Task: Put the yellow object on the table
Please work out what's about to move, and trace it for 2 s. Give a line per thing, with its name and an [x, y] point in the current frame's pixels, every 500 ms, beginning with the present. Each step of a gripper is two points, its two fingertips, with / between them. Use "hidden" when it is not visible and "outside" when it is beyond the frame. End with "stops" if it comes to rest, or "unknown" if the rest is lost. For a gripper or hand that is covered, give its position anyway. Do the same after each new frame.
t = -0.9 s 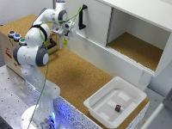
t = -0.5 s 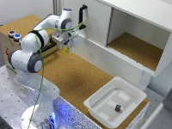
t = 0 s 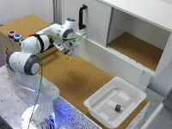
yellow cube: [68, 57] [68, 64] [70, 67] [72, 69] [73, 70]
gripper: [71, 55]/[69, 54] [71, 63]/[69, 61] [72, 65]/[70, 63] [73, 65]/[71, 63] [73, 64]/[68, 59]

